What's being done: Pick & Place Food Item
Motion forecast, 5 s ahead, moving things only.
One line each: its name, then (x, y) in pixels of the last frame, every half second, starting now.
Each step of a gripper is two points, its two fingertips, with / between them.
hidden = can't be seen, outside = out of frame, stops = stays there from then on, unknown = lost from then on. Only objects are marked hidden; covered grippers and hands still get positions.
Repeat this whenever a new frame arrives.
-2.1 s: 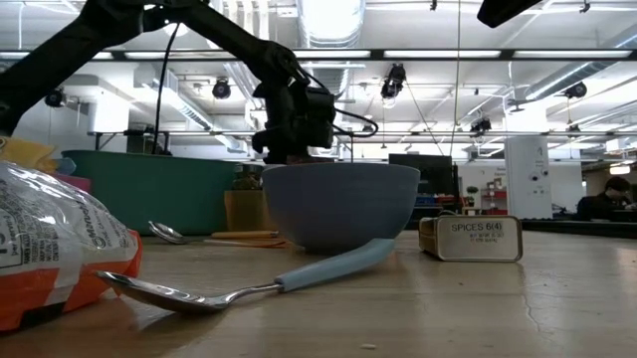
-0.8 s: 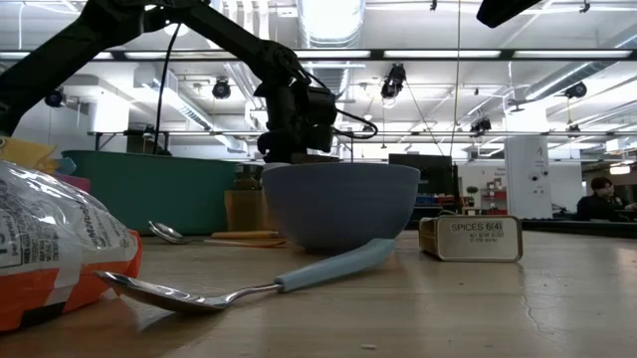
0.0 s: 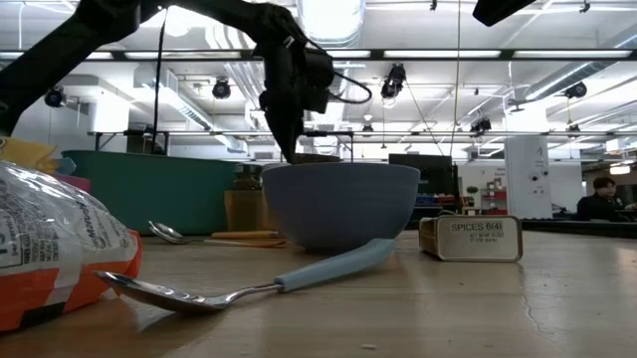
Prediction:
spoon with light blue handle: (251, 282) (251, 282) (251, 282) (251, 282) (251, 282) (251, 282) (251, 282) (250, 282) (249, 280) (262, 279) (285, 278)
robot's left gripper: (291, 163)/(286, 156) (279, 134)/(273, 122) (274, 131)/(263, 116) (283, 102)/(293, 81) (240, 82)/(250, 51) (215, 67)/(222, 27) (209, 57)/(211, 11) (209, 58)/(211, 13) (209, 58)/(211, 13) (204, 61)/(206, 17) (202, 62)/(202, 19)
robot's right gripper: (480, 19)/(485, 23) (479, 19)/(483, 23) (475, 20)/(479, 23) (442, 37)/(445, 37) (366, 64)/(367, 65) (340, 65)/(314, 69) (383, 234)/(326, 209) (395, 303)/(336, 274) (362, 293)/(355, 290) (384, 273)/(377, 271) (366, 202)/(364, 201)

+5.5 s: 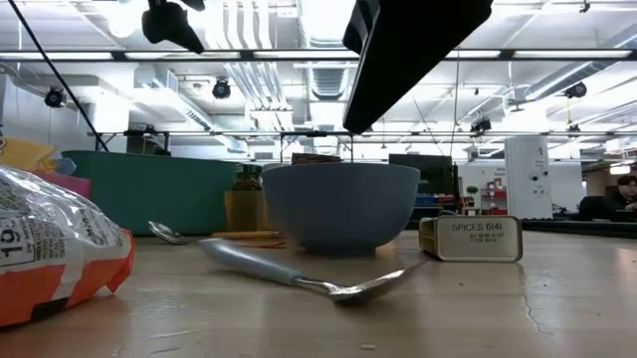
spoon with light blue handle: (308, 276) (291, 273) (282, 271) (282, 271) (282, 271) (282, 271) (280, 271) (295, 248) (334, 191) (314, 39) (297, 1)
robot's left gripper: (203, 52)/(203, 14) (199, 54)/(198, 15) (190, 84)/(188, 52) (200, 85)/(199, 53) (195, 92)/(193, 61) (196, 88)/(193, 56) (195, 88)/(192, 54) (195, 88)/(191, 54) (186, 88)/(184, 46) (218, 78)/(213, 6) (223, 36)/outside
robot's right gripper: (355, 130)/(355, 130) (345, 121)/(344, 124) (310, 159)/(309, 163) (276, 222)/(279, 219) (213, 197)/(227, 199) (187, 260)/(209, 245) (193, 286)/(208, 275) (216, 280)/(219, 277) (269, 199)/(270, 197) (261, 41)/(262, 41) outside

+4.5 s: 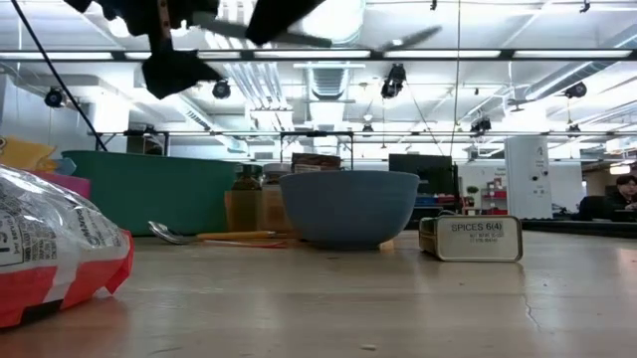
spoon with light blue handle: (314, 39) (297, 1) (290, 3) (290, 2) (295, 1) hidden hidden hidden hidden hidden hidden
robot's left gripper: (218, 78)/(213, 6) (223, 36)/outside (242, 35)/outside (254, 9)/outside (254, 2)/outside (253, 1)/outside outside outside outside outside outside
robot's right gripper: (261, 41)/(262, 41) outside outside outside outside outside outside outside outside outside outside

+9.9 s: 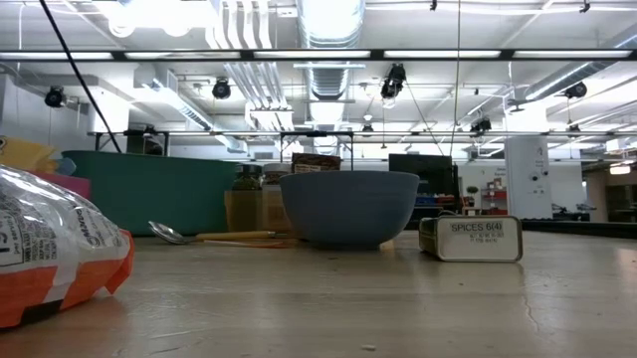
spoon with light blue handle: hidden hidden hidden hidden hidden hidden hidden (188, 39) (187, 116) (187, 151) hidden
robot's left gripper: outside outside outside outside outside outside outside (209, 42)/(209, 42) (194, 124)/(194, 124) (193, 178)/(193, 178) (185, 210)/(185, 210)
robot's right gripper: outside outside outside outside outside outside outside outside/(358, 19) outside/(401, 8) stops

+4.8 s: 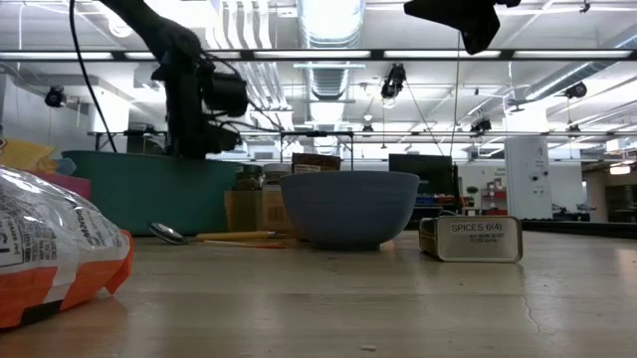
robot's left gripper: (191, 200)/(191, 200) (183, 214)/(183, 214) (182, 213)/(183, 213) (182, 213)/(183, 213) (177, 210)/(181, 211) (177, 170)/(185, 167) (188, 131)/(186, 122) (192, 117)/(196, 108) (204, 159)/(198, 156) (206, 219)/(196, 221) (212, 230)/(186, 235)

